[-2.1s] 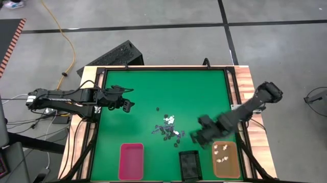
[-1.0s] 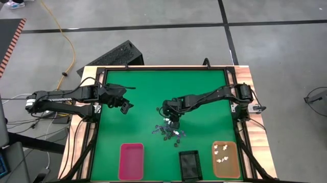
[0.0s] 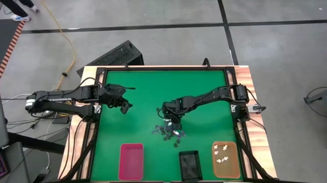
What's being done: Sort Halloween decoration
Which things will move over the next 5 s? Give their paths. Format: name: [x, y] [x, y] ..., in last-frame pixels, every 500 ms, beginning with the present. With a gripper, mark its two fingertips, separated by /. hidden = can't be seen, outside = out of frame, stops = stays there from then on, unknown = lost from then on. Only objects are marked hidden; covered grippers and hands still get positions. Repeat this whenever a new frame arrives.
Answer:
robot's right gripper: [173, 122]/[173, 118] [175, 121]/[175, 120] [172, 119]/[173, 118] [170, 117]/[170, 116] [181, 123]/[182, 122] [216, 150]/[216, 149] [225, 159]/[227, 157] [209, 149]/[214, 146] [184, 117]/[188, 116] [176, 122]/[181, 121] [175, 125]/[181, 123]

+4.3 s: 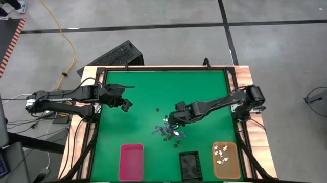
white ghost piece: [178, 124] hidden hidden hidden hidden hidden hidden hidden [219, 156] stops
robot's right gripper: [177, 120]/[181, 118] [175, 126]/[181, 124] [176, 124]/[181, 122] [176, 126]/[180, 124] [179, 128]/[180, 128] [213, 150]/[214, 150] [225, 157]/[229, 156] [208, 152]/[216, 149] [174, 126]/[177, 120] [169, 125]/[170, 119] [170, 127]/[170, 121]

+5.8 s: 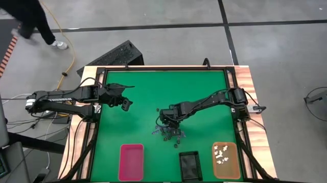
robot's right gripper: [171, 125]/[170, 122] [173, 123]/[173, 123] [174, 124]/[174, 124] [172, 126]/[173, 120] [171, 121]/[173, 117] [174, 122]/[174, 121] [209, 144]/[210, 143] [231, 157]/[233, 156] [221, 153]/[225, 149] [177, 124]/[180, 119] [163, 121]/[164, 117]

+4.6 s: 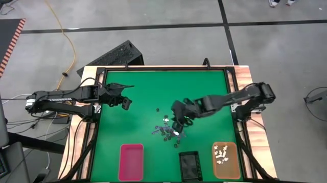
white ghost piece: [166, 120] hidden hidden hidden hidden hidden hidden hidden hidden hidden [220, 159]
robot's right gripper: [172, 120]/[174, 116] [163, 122]/[164, 117] [163, 121]/[164, 117] [163, 121]/[164, 116] [167, 120]/[168, 116] [168, 118]/[168, 118] [182, 125]/[182, 125] [216, 150]/[216, 149] [235, 162]/[236, 161] [232, 166]/[233, 166] [223, 159]/[227, 154]

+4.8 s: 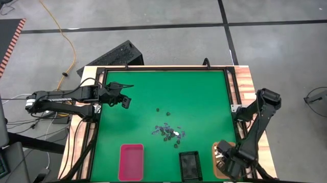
purple bat piece: [179, 128] hidden hidden hidden hidden hidden hidden hidden hidden [128, 155] [128, 155]
robot's right gripper: [228, 161]/[231, 158] [200, 146]/[204, 141] [179, 128]/[181, 123] [179, 129]/[180, 125] [180, 127]/[180, 127] [173, 126]/[173, 126] [150, 129]/[150, 129] [143, 140]/[143, 140] [135, 155]/[135, 154] [141, 148]/[141, 143] [155, 121]/[157, 118]

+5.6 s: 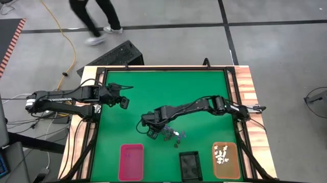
robot's right gripper: [156, 129]/[158, 126] [156, 129]/[158, 125] [158, 129]/[158, 128] [157, 128]/[158, 127] [158, 131]/[160, 125] [159, 130]/[160, 125] [160, 131]/[161, 125] [162, 130]/[163, 127] [163, 129]/[163, 128] [158, 126]/[158, 125] [164, 121]/[164, 120]

